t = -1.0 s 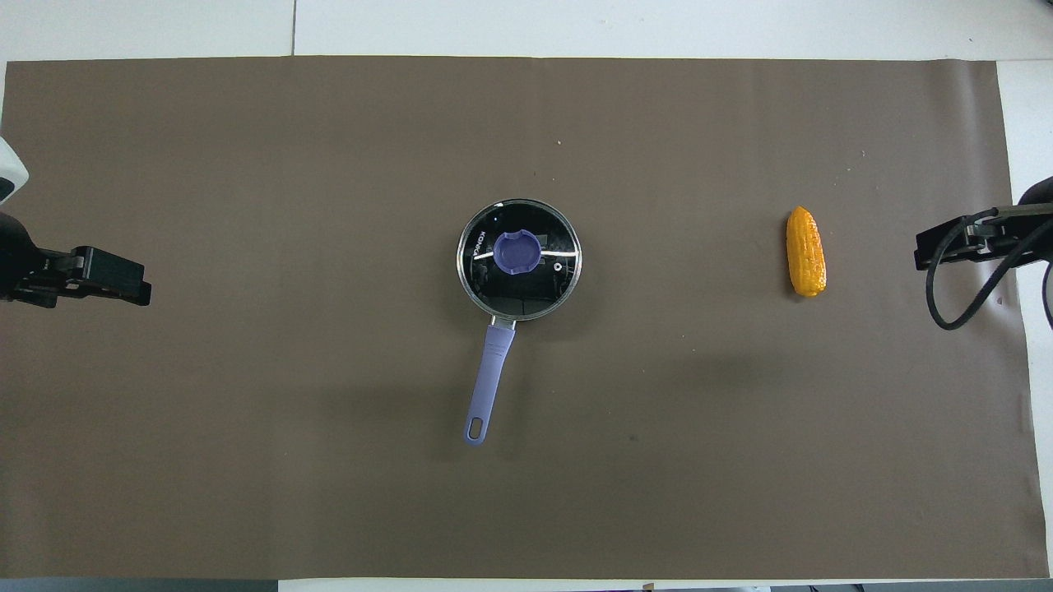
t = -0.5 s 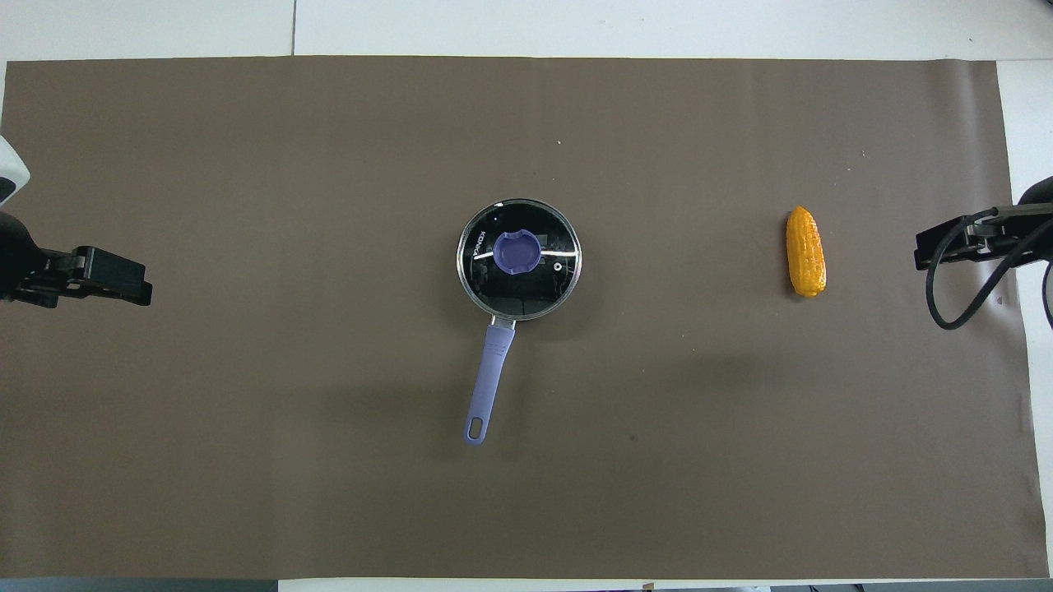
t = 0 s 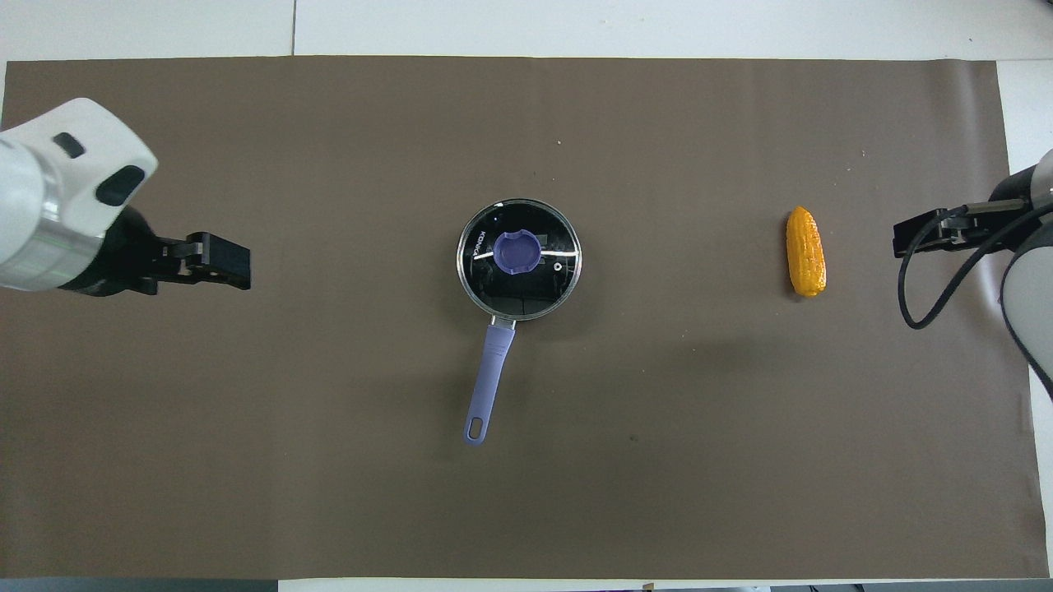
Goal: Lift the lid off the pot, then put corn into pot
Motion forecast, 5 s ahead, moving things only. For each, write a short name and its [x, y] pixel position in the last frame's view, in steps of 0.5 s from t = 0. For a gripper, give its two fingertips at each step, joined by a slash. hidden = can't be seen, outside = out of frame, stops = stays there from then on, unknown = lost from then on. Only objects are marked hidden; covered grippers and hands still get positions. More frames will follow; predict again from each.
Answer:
glass lid with purple knob: [520, 260] [520, 260] [520, 260] [520, 260] [520, 260] [520, 260] [520, 259] [520, 258] [494, 247] [350, 208] [197, 236]
yellow corn cob: [806, 252] [806, 252] [806, 252] [806, 252] [804, 250] [792, 240] [775, 234] [770, 237] [763, 234] [732, 224] hidden
robot's left gripper: [248, 276]/[161, 282] [480, 238]/[407, 247] [527, 244]/[459, 251] [543, 241]/[478, 253] [551, 252]/[487, 262] [547, 251]/[486, 260] [547, 251]/[487, 260] [540, 253]/[496, 259] [541, 246]/[494, 254] [351, 192]/[293, 206] [138, 225]/[89, 231]
robot's right gripper: [981, 244]/[896, 248] [835, 245]/[786, 251] [840, 250]/[793, 255] [834, 258]/[789, 262] [825, 263]/[794, 266] [819, 261]/[793, 264] [792, 248]/[766, 252] [792, 247]/[766, 252] [792, 246]/[766, 250] [729, 230]/[702, 233] [550, 260]/[522, 262]

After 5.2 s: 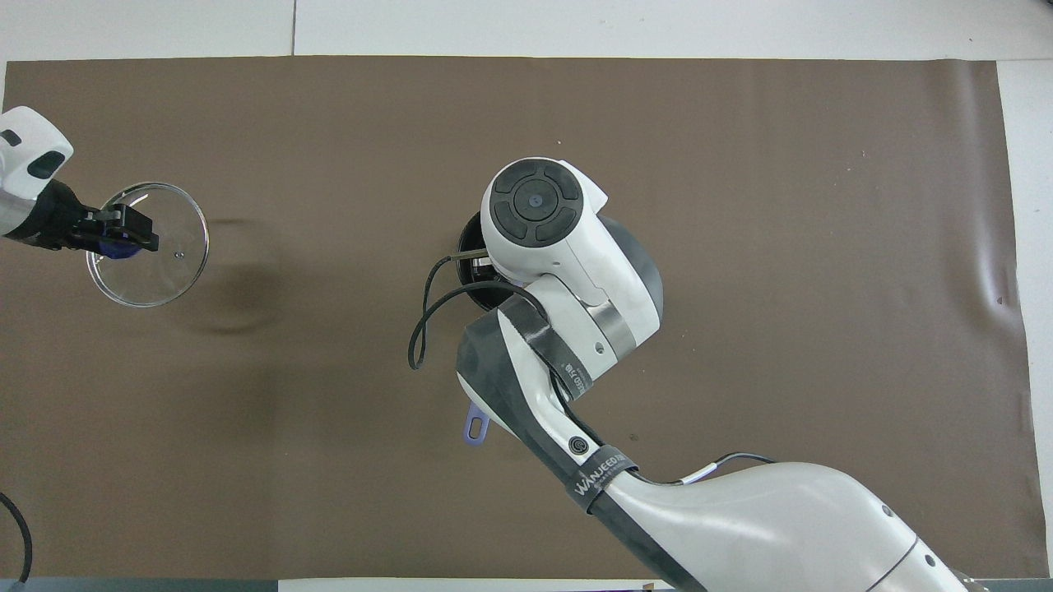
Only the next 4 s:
glass lid with purple knob: [148, 245] [182, 273] [194, 285] stops
robot's left gripper: [150, 242]/[105, 246] [186, 272]/[145, 274] [197, 283]/[157, 283] [201, 279]/[149, 279] [163, 239]/[92, 234] [103, 284]/[12, 282] [134, 293]/[48, 298] [129, 286]/[42, 290] [140, 286]/[53, 289]
robot's right gripper: [542, 268]/[515, 271] [545, 273]/[519, 275] [543, 268]/[513, 270] [647, 205]/[581, 207] [914, 178]/[829, 185] [973, 223]/[884, 231] [982, 261]/[893, 269] [974, 265]/[889, 272] [990, 265]/[904, 269]

